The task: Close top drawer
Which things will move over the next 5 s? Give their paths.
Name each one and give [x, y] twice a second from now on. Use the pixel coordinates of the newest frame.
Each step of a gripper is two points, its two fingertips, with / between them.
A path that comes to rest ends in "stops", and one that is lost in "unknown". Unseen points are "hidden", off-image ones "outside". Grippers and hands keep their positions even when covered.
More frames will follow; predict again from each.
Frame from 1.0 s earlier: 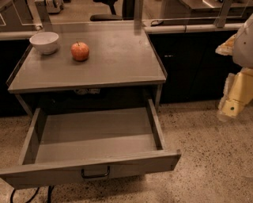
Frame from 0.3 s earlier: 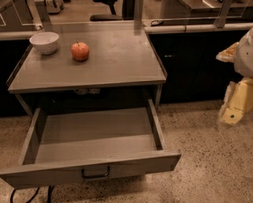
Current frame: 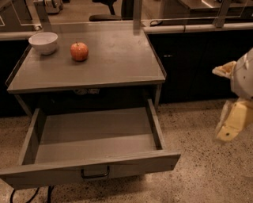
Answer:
grey drawer with black handle: [94, 141] [94, 141] [94, 141] [94, 141] [94, 141] [94, 141] [94, 141] [94, 141] [94, 141] [93, 136] [93, 128]
robot gripper with yellow fingers: [213, 71]/[219, 142] [202, 103]/[207, 170] [189, 131]/[197, 194] [187, 141]/[196, 197] [185, 151]/[194, 201] [180, 163]/[188, 201] [168, 171]/[177, 201] [159, 172]/[169, 201] [155, 167]/[164, 201] [144, 163]/[155, 201] [132, 155]/[141, 201]

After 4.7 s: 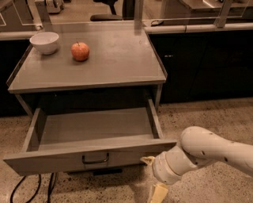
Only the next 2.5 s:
grey drawer with black handle: [94, 132] [93, 127] [93, 122] [94, 118] [93, 114] [94, 105]
robot gripper with yellow fingers: [141, 159]/[152, 201] [128, 153]/[136, 199] [120, 146]/[127, 194] [118, 140]/[124, 189] [121, 134]/[126, 178] [123, 118]/[126, 159]

